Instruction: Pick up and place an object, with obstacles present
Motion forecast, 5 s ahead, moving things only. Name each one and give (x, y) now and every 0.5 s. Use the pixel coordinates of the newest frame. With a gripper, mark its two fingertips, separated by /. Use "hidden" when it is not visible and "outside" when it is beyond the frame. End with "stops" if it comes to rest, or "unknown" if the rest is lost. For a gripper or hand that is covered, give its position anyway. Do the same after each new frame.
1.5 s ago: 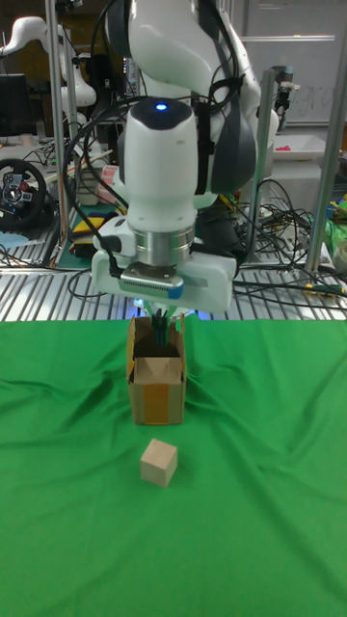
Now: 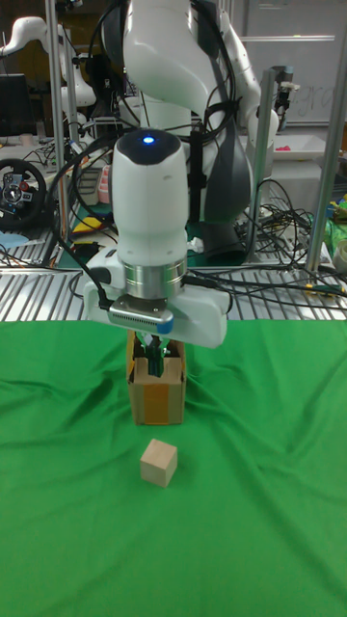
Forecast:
black two-finger gripper: (152, 375)/(158, 376) (152, 376)/(158, 378) (152, 378)/(158, 380) (150, 386)/(157, 388) (150, 402)/(156, 404) (155, 417)/(160, 420) (160, 434)/(166, 436) (159, 445)/(165, 447) (158, 449)/(164, 452) (157, 454)/(163, 456) (152, 452)/(169, 458)

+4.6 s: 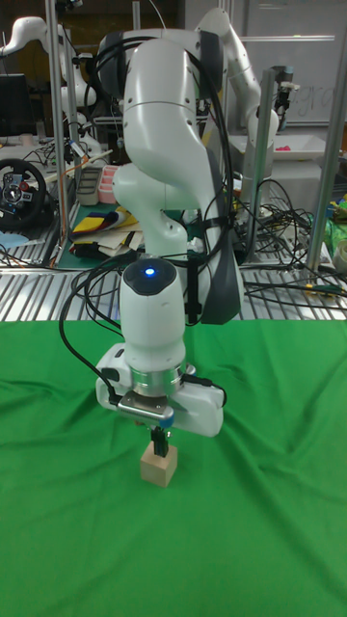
wooden cube: (159, 463) (159, 463) (159, 463) (159, 463) (159, 463) (160, 463) (161, 463) (162, 464) (163, 464) (164, 461) (164, 442)
black two-finger gripper: (157, 454)/(163, 457) (150, 452)/(171, 459) (140, 448)/(182, 462) (138, 450)/(187, 466) (139, 453)/(188, 470) (141, 454)/(186, 470) (143, 455)/(184, 469) (145, 456)/(181, 469) (146, 457)/(179, 469) (148, 454)/(177, 465) (147, 435)/(177, 447)

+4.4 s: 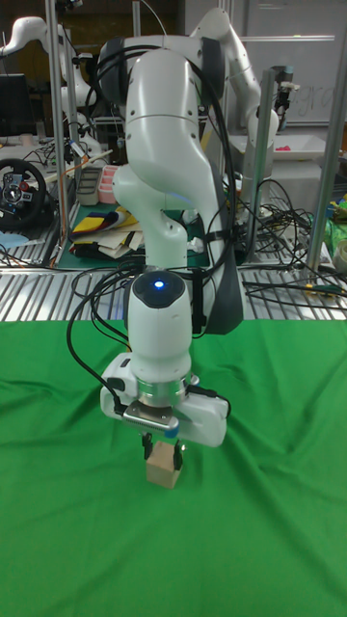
wooden cube: (164, 465) (164, 446) (169, 424) (179, 400) (176, 384) (176, 366) (180, 351) (183, 344) (187, 337) (193, 330) (199, 323)
black two-finger gripper: (148, 458)/(177, 468) (147, 439)/(177, 450) (153, 417)/(183, 428) (162, 391)/(192, 403) (159, 375)/(189, 387) (159, 357)/(189, 369) (163, 343)/(193, 354) (167, 335)/(196, 346) (172, 328)/(201, 338) (179, 321)/(208, 330) (186, 314)/(214, 323)

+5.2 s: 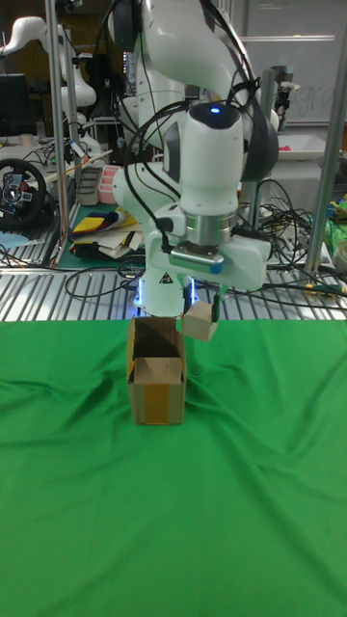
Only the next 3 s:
wooden cube: (201, 322) (208, 331) (215, 341) (217, 349) (219, 357) (213, 368) (196, 388)
black two-finger gripper: (187, 312)/(215, 321) (195, 323)/(222, 331) (201, 333)/(228, 341) (203, 341)/(230, 349) (206, 349)/(233, 356) (204, 352)/(236, 360) (198, 351)/(243, 362)

